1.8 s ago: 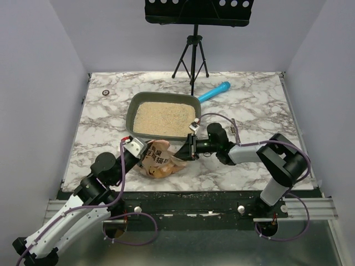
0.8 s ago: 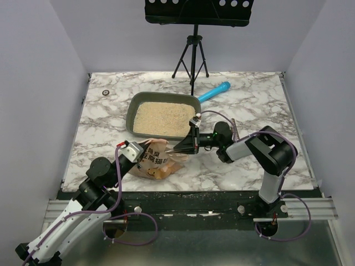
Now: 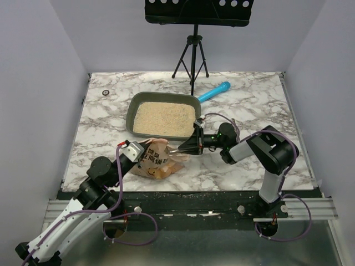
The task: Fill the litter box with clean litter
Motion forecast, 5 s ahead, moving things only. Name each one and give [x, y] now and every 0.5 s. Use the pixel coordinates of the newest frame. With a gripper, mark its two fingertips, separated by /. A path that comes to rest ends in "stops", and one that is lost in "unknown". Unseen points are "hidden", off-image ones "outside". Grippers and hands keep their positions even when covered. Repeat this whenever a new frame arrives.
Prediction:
tan cat litter bag: [158, 160] [162, 161] [168, 159] [171, 159] [170, 160] [165, 161] [157, 162] [153, 162] [160, 161] [158, 161] [155, 160]
metal scoop: [163, 155] [174, 154] [178, 148] [182, 147] [186, 153] [185, 156] [177, 156] [171, 156] [179, 159] [186, 160] [189, 157]
robot's left gripper: [152, 141]/[152, 141] [155, 143]/[155, 143] [166, 145]/[166, 145] [169, 146]/[169, 146] [162, 142]/[162, 142] [156, 144]/[156, 144] [141, 142]/[141, 142] [154, 145]/[154, 145] [169, 149]/[169, 149] [165, 147]/[165, 147] [153, 142]/[153, 142]
robot's right gripper: [178, 148]/[178, 150] [190, 148]/[190, 150] [196, 146]/[196, 148] [202, 145]/[202, 147] [206, 155]/[206, 156] [209, 157]/[209, 159] [193, 154]/[193, 155] [189, 155]/[189, 156] [199, 158]/[199, 159] [207, 160]/[207, 161] [211, 160]/[210, 161]

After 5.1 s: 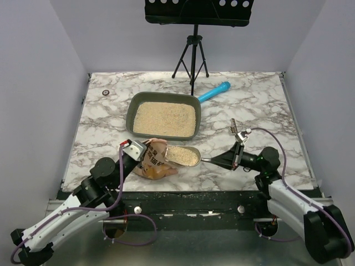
tan cat litter bag: [155, 160] [155, 160] [155, 160] [155, 160] [154, 159] [154, 159] [158, 158] [173, 155] [176, 154] stops
metal scoop: [190, 157] [189, 140] [186, 110] [191, 105] [194, 104] [208, 103] [225, 99] [193, 96] [179, 107] [179, 115] [181, 121]
robot's left gripper: [151, 141]/[151, 141] [140, 140]/[140, 140] [139, 139]/[139, 139] [139, 140]/[139, 140] [138, 140]/[138, 140] [140, 139]/[140, 139] [149, 138]/[149, 138] [170, 133]/[170, 133] stops
robot's right gripper: [211, 159]/[211, 160] [212, 143]/[211, 144] [204, 109]/[205, 111] [203, 109]/[206, 110] [190, 98]/[193, 98] [213, 103]/[217, 101] [231, 105]/[234, 106] [206, 94]/[207, 95] [194, 107]/[195, 108] [195, 114]/[196, 115] [196, 116]/[201, 120]

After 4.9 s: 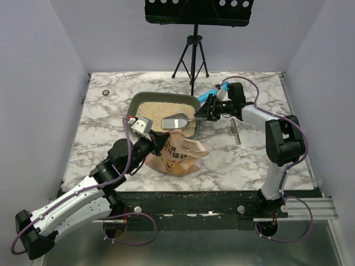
tan cat litter bag: [176, 154] [175, 154] [173, 155] [169, 156] [169, 156] [169, 157] [168, 157] [169, 157] [179, 158] [190, 158] [194, 157]
robot's left gripper: [169, 132]/[169, 132] [168, 133]/[168, 133] [164, 135]/[164, 135] [161, 140]/[161, 140] [162, 142]/[162, 142] [162, 142]/[162, 142] [162, 142]/[162, 142] [162, 141]/[163, 142] [145, 130]/[158, 140] [152, 142]/[164, 153] [160, 146]/[170, 155]
robot's right gripper: [195, 115]/[199, 119] [211, 114]/[219, 117] [208, 127]/[215, 125] [202, 146]/[208, 137] [197, 150]/[200, 138] [195, 151]/[195, 140] [193, 151]/[192, 143] [192, 147]/[192, 147] [201, 146]/[201, 146] [215, 147]/[215, 147] [219, 146]/[219, 146]

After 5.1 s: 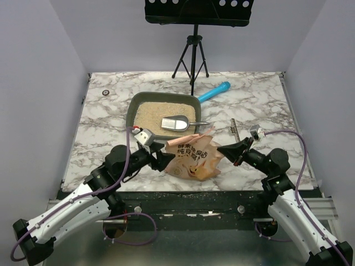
tan cat litter bag: [194, 157] [194, 157] [192, 157] [191, 156] [185, 159] [181, 165] [181, 171] stops
robot's left gripper: [166, 146]/[176, 155] [178, 143]/[186, 152] [184, 145]/[187, 151] [180, 144]/[180, 144] [169, 149]/[169, 149] [165, 164]/[165, 164] [166, 174]/[166, 174] stops
robot's right gripper: [219, 147]/[219, 147] [217, 148]/[217, 148] [217, 148]/[217, 148] [216, 147]/[216, 147] [210, 153]/[210, 153] [213, 166]/[213, 166] [213, 174]/[213, 174] [215, 156]/[218, 158] [193, 162]/[196, 155] [189, 178]/[191, 168] [190, 183]/[191, 174]

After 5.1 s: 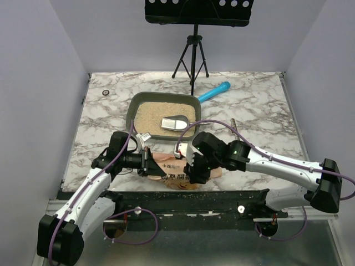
tan cat litter bag: [182, 172] [183, 170] [184, 165] [186, 167] [186, 168] [183, 164] [179, 159] [179, 160] stops
robot's left gripper: [166, 173]/[166, 173] [158, 148]/[159, 148] [159, 141]/[162, 143] [177, 151]/[180, 159] [177, 161]/[180, 170] [182, 160]/[182, 160] [175, 152]/[175, 152] [175, 154]/[175, 154] [173, 155]/[173, 155] stops
robot's right gripper: [190, 182]/[191, 174] [191, 175]/[191, 175] [194, 165]/[194, 165] [194, 167]/[194, 167] [194, 167]/[194, 167] [196, 161]/[196, 161] [190, 148]/[190, 148] [191, 151]/[193, 145] [200, 147]/[201, 138] [198, 149]/[197, 141] [196, 151]/[196, 148]

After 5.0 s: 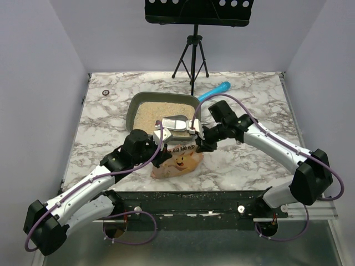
tan cat litter bag: [177, 161] [182, 158] [186, 156] stops
robot's left gripper: [172, 155]/[172, 155] [172, 155]/[172, 155] [178, 146]/[178, 146] [178, 149]/[178, 149] stops
robot's right gripper: [196, 151]/[196, 147] [197, 149]/[197, 149] [205, 148]/[205, 148] [210, 139]/[219, 130] [220, 120]/[232, 116] [226, 128]/[236, 126] [229, 132]/[237, 130] [228, 131]/[235, 129] [229, 131]/[235, 129] [233, 129]/[234, 129] [237, 127]/[237, 127]

